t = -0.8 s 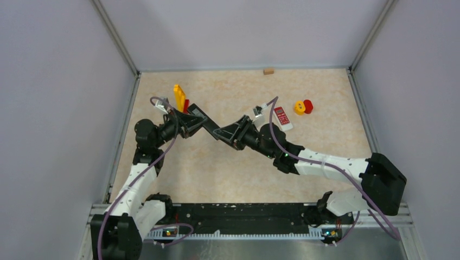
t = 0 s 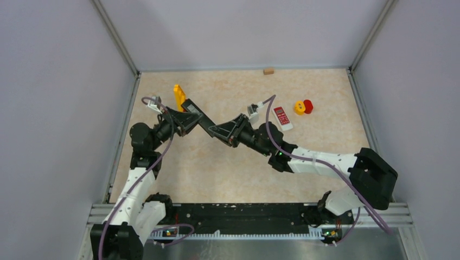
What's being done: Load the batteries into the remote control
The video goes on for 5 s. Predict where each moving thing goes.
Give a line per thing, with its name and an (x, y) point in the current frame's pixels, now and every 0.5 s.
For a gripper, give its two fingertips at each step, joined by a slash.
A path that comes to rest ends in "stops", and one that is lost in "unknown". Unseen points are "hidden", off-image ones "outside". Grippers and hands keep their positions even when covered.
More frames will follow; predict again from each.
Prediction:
black remote control: (200, 118) (196, 116) (195, 116) (198, 117) (201, 119) (208, 125) (210, 130) (209, 131) (212, 128) (240, 123) hidden
robot's left gripper: (203, 115)/(203, 114) (201, 113)/(200, 112) (201, 114)/(200, 113) (205, 116)/(205, 115) (206, 117)/(206, 116) (211, 123)/(211, 122) (213, 128)/(213, 127) (213, 129)/(213, 129) (209, 125)/(213, 126) (188, 131)/(202, 126) (186, 133)/(201, 128)
robot's right gripper: (209, 128)/(210, 130) (204, 126)/(205, 128) (206, 126)/(206, 128) (209, 126)/(210, 127) (208, 125)/(208, 126) (217, 123)/(220, 125) (220, 137)/(221, 130) (211, 142)/(211, 139) (211, 138)/(212, 138) (259, 134)/(261, 133) (273, 131)/(274, 130)

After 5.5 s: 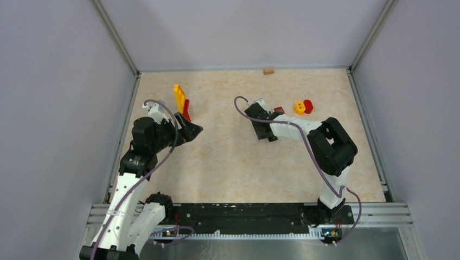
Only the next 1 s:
robot's left gripper: (186, 133)/(201, 128) (176, 126)/(193, 121) (151, 124)/(172, 119)
robot's right gripper: (264, 135)/(272, 132) (267, 123)/(285, 119) (312, 106)/(337, 109)

